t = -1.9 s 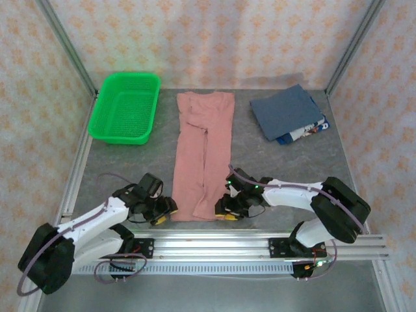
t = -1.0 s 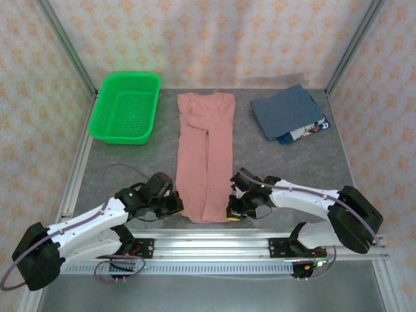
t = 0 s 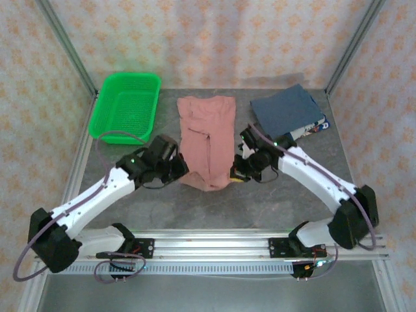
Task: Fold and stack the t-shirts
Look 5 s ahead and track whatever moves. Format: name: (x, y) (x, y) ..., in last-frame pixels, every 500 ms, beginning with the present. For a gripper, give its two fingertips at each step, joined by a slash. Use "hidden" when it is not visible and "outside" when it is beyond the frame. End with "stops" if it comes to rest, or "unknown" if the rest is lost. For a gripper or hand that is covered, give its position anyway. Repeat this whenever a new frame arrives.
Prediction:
pink t-shirt: (207, 144) (207, 142) (207, 139) (207, 136) (207, 136) (207, 136) (207, 136) (207, 137) (206, 139) (207, 153) (207, 156)
robot's left gripper: (187, 170)/(187, 170) (181, 142)/(181, 142) (183, 139)/(183, 139) (184, 117)/(192, 111) (161, 122)/(172, 113) (171, 168)/(179, 159) (176, 172)/(183, 164) (184, 171)/(185, 170) (180, 170)/(180, 170) (179, 196)/(179, 196) (176, 170)/(176, 170)
robot's right gripper: (232, 179)/(232, 179) (231, 146)/(231, 146) (231, 143)/(231, 143) (230, 119)/(238, 126) (246, 131)/(256, 141) (239, 171)/(244, 180) (230, 167)/(234, 175) (230, 168)/(230, 168) (238, 170)/(238, 170) (245, 198)/(245, 198) (239, 163)/(239, 163)

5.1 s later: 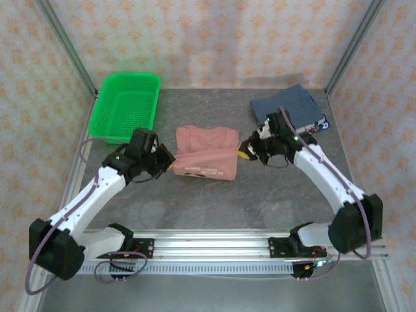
pink t-shirt: (207, 153) (206, 149) (207, 147) (207, 147) (207, 147) (207, 147) (207, 147) (206, 146) (215, 138) (241, 122) (254, 117)
robot's left gripper: (174, 161)/(174, 161) (179, 129)/(179, 129) (183, 127)/(189, 122) (164, 63)/(173, 50) (144, 118)/(161, 107) (162, 144)/(178, 135) (167, 144)/(182, 136) (166, 145)/(180, 136) (158, 139)/(174, 129) (143, 124)/(161, 115) (136, 128)/(156, 119)
robot's right gripper: (238, 152)/(238, 152) (238, 134)/(238, 134) (240, 132)/(242, 134) (251, 76)/(262, 88) (255, 142)/(267, 155) (236, 149)/(248, 160) (226, 140)/(239, 148) (223, 142)/(234, 146) (232, 134)/(232, 134) (248, 105)/(249, 104) (259, 97)/(259, 96)

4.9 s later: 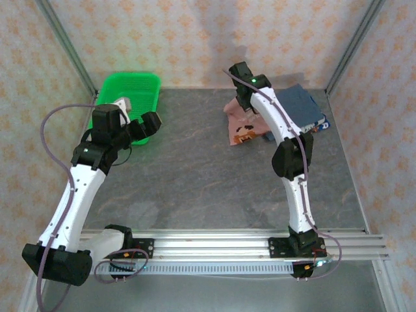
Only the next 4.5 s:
pink t-shirt: (251, 118) (266, 111) (273, 107) (281, 106) (284, 108) (287, 109) stops
robot's left gripper: (137, 127)/(157, 118) (134, 133)/(154, 124) (131, 136)/(152, 128) (129, 140)/(151, 132) (122, 146)/(145, 139) (120, 148)/(143, 140) (103, 154)/(127, 144) (106, 164)/(129, 155) (121, 150)/(143, 146) (121, 149)/(144, 145)
robot's right gripper: (256, 100)/(256, 99) (270, 90)/(270, 89) (280, 88)/(281, 88) (291, 87)/(291, 87) (304, 93)/(311, 92) (314, 86)/(334, 88) (305, 142)/(329, 153) (297, 153)/(316, 164) (285, 143)/(306, 150) (288, 141)/(309, 149)

